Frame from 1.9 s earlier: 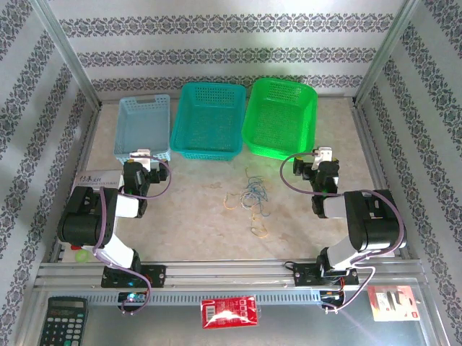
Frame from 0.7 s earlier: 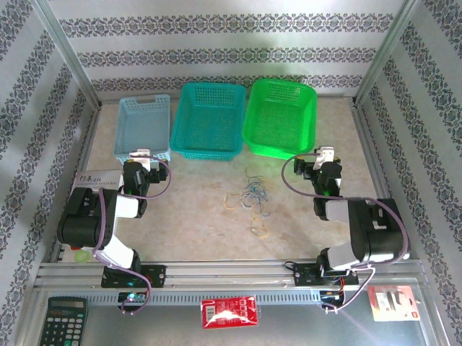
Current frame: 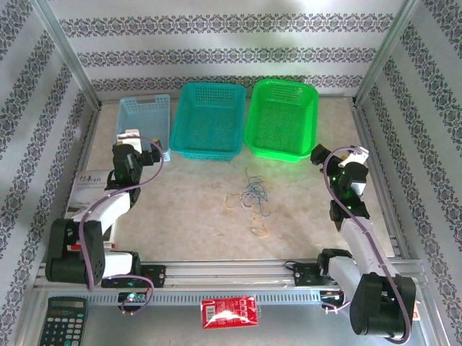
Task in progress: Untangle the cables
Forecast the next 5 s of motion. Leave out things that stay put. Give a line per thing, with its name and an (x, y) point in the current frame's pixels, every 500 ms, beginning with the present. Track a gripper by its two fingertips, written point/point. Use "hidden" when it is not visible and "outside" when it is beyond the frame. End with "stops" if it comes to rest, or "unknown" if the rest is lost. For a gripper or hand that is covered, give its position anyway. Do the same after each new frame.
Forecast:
yellow cable: (234, 200) (234, 200) (234, 200) (234, 200) (234, 200) (234, 200) (234, 199) (241, 185) (243, 178) (242, 173) (239, 163)
robot's left gripper: (127, 142)/(154, 141) (133, 138)/(160, 134) (177, 175)/(201, 174) (180, 186)/(205, 184) (172, 184)/(196, 181) (170, 186)/(195, 183) (170, 186)/(195, 184) (186, 179)/(209, 182) (212, 176)/(231, 185) (230, 164)/(246, 173) (238, 161)/(248, 167)
robot's right gripper: (320, 145)/(341, 157) (282, 167)/(300, 172) (251, 208)/(267, 205) (242, 204)/(257, 201) (224, 196)/(236, 193) (220, 196)/(229, 194) (223, 191)/(223, 191) (233, 166)/(233, 166) (234, 158)/(235, 158) (234, 154)/(235, 154) (234, 146)/(234, 146)

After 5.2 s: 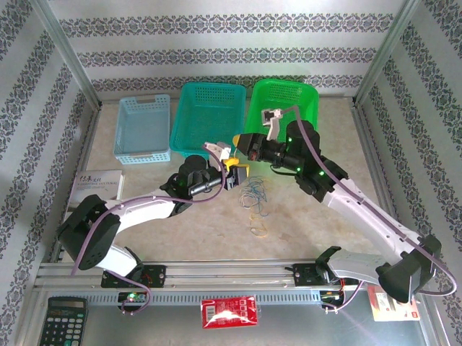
yellow cable: (238, 160) (251, 149) (264, 139) (274, 131) stops
robot's left gripper: (239, 161)/(249, 167) (240, 164)/(248, 168) (234, 163)/(246, 170) (227, 161)/(246, 170) (225, 165)/(243, 173) (216, 174)/(236, 180) (210, 174)/(231, 179) (210, 176)/(230, 181) stops
robot's right gripper: (234, 139)/(234, 139) (255, 102)/(256, 102) (294, 90)/(294, 91) (283, 98)/(292, 106) (273, 108)/(283, 113) (251, 193)/(262, 194) (260, 225)/(271, 227) (257, 224)/(269, 227) (252, 224)/(264, 227) (252, 223)/(260, 225) (248, 205)/(257, 205)

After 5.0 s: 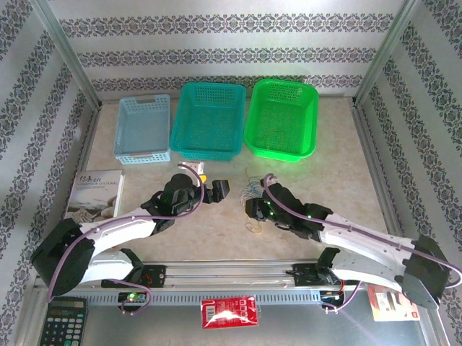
yellow cable: (253, 221) (253, 221) (253, 221) (252, 213) (250, 204) (251, 200) (251, 198) (249, 191) (246, 181) (245, 171) (248, 155)
robot's left gripper: (207, 178)/(228, 181) (194, 178)/(216, 180) (193, 178)/(216, 179) (194, 178)/(216, 180) (211, 183)/(230, 189) (227, 184)/(243, 192) (242, 183)/(251, 189) (247, 180)/(251, 183) (251, 178)/(251, 178) (252, 173)/(252, 173) (251, 173)/(252, 175)
robot's right gripper: (248, 205)/(256, 204) (240, 206)/(248, 204) (242, 208)/(244, 207) (243, 202)/(243, 202) (245, 183)/(245, 183) (246, 174)/(246, 174) (245, 171)/(245, 171) (242, 162)/(242, 162) (239, 153)/(240, 153) (243, 143)/(243, 143) (244, 124)/(244, 124)

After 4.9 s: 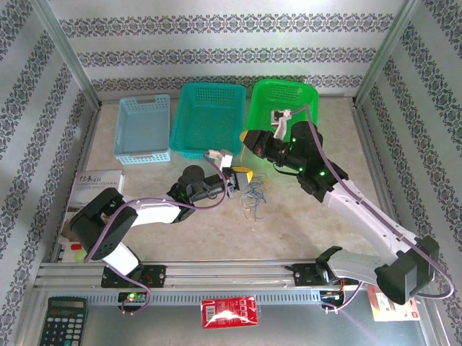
yellow cable: (244, 162) (259, 135) (269, 128) (279, 123) (279, 131) (279, 140) stops
robot's left gripper: (252, 172)/(252, 173) (248, 177)/(251, 179) (239, 176)/(247, 182) (229, 175)/(243, 183) (214, 171)/(233, 178) (204, 172)/(225, 179) (200, 173)/(223, 177) (206, 171)/(228, 174) (208, 175)/(231, 177) (210, 176)/(233, 178) (212, 174)/(234, 176)
robot's right gripper: (241, 136)/(242, 136) (259, 108)/(260, 108) (284, 92)/(284, 92) (282, 103)/(282, 103) (277, 101)/(285, 106) (266, 113)/(277, 117) (268, 125)/(279, 127) (265, 151)/(276, 153) (264, 200)/(274, 202) (265, 209)/(272, 211) (262, 212)/(269, 214)

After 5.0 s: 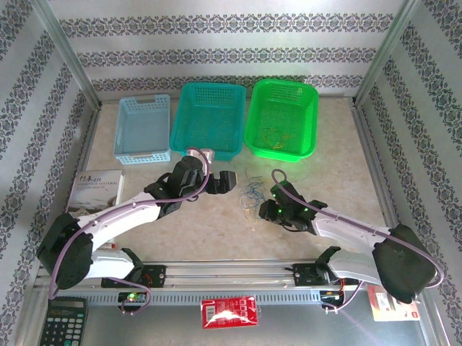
blue cable: (256, 196) (256, 196) (255, 194) (252, 189) (250, 184) (250, 182) (251, 173) (251, 164) (255, 152) (263, 134) (269, 122)
bundle of white, blue and yellow cables: (251, 195) (251, 195) (251, 195) (249, 195) (245, 193) (245, 190) (249, 185) (247, 186) stops
robot's left gripper: (212, 174)/(234, 176) (213, 173)/(235, 175) (214, 172)/(235, 174) (222, 169)/(240, 176) (233, 172)/(248, 182) (247, 166)/(258, 175) (251, 174)/(258, 178) (252, 178)/(256, 180) (247, 187)/(252, 189) (247, 189)/(251, 191) (246, 191)/(250, 193)
robot's right gripper: (262, 212)/(269, 214) (261, 214)/(264, 215) (260, 203)/(260, 203) (257, 175)/(257, 175) (257, 169)/(257, 169) (255, 165)/(255, 165) (251, 151)/(251, 151) (249, 135)/(249, 135) (265, 98)/(265, 98) (289, 60)/(289, 60) (303, 33)/(303, 33)

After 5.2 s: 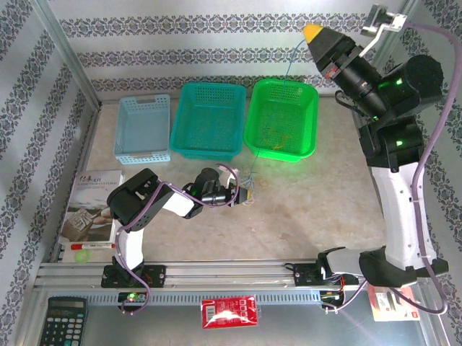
blue cable: (270, 120) (284, 98) (288, 101) (281, 112) (278, 122) (258, 135) (238, 148) (231, 153) (224, 151) (189, 106) (169, 79)
robot's left gripper: (246, 191)/(250, 193) (245, 193)/(249, 195) (246, 186)/(252, 189) (242, 175)/(253, 183) (236, 151)/(250, 168) (230, 104)/(244, 127) (234, 97)/(241, 115) (239, 104)/(240, 108) (224, 86)/(224, 86) (181, 27)/(181, 27) (148, 20)/(148, 20)
robot's right gripper: (307, 28)/(307, 28) outside (315, 5)/(315, 6) (307, 31)/(307, 31) (296, 42)/(296, 42) (270, 67)/(270, 67) (245, 82)/(245, 82) (233, 90)/(233, 90) (251, 83)/(255, 88) (258, 98)/(264, 104) (257, 115)/(266, 121)

